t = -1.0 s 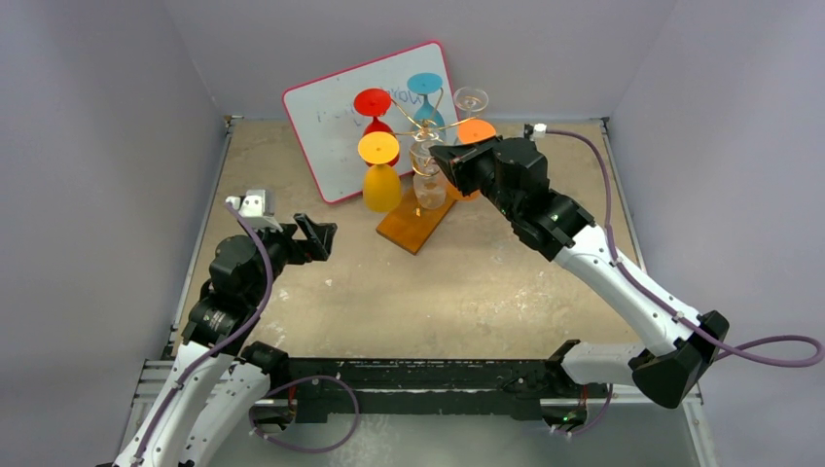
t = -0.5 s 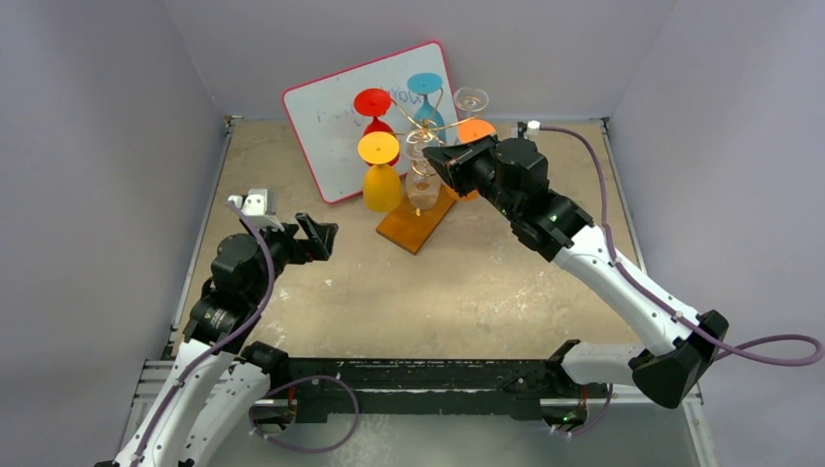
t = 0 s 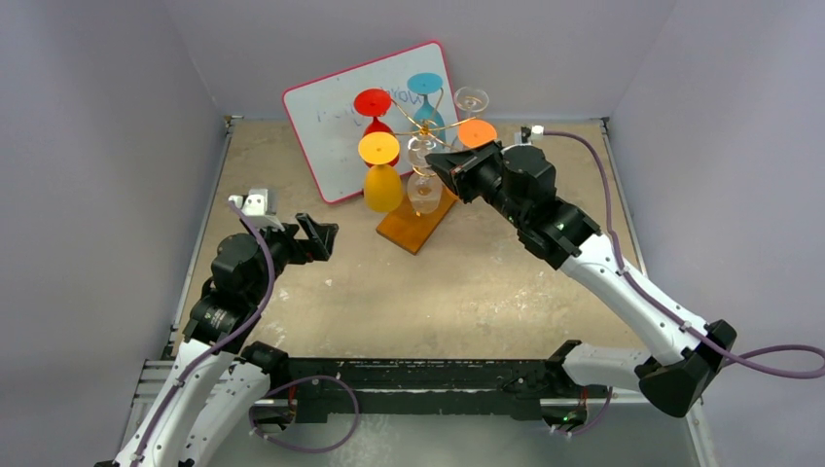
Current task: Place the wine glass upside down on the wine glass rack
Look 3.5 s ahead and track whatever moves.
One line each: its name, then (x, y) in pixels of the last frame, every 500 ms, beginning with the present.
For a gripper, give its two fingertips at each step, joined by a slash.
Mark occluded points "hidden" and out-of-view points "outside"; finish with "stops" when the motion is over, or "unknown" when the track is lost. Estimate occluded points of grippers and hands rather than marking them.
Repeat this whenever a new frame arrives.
clear wine glass: (424, 179) (424, 183) (428, 183) (431, 186) stops
robot's left gripper: (298, 224)/(336, 224) (298, 224)/(336, 224) (298, 224)/(336, 225) (299, 224)/(336, 225) (295, 224)/(333, 223) (278, 215)/(318, 204) (262, 182)/(304, 171) (276, 196)/(317, 187)
robot's right gripper: (430, 157)/(430, 157) (429, 160)/(429, 160) (434, 161)/(434, 161) (439, 162)/(439, 163) (442, 163)/(443, 167) (450, 161)/(459, 177) (502, 169)/(531, 180) (509, 187)/(543, 192)

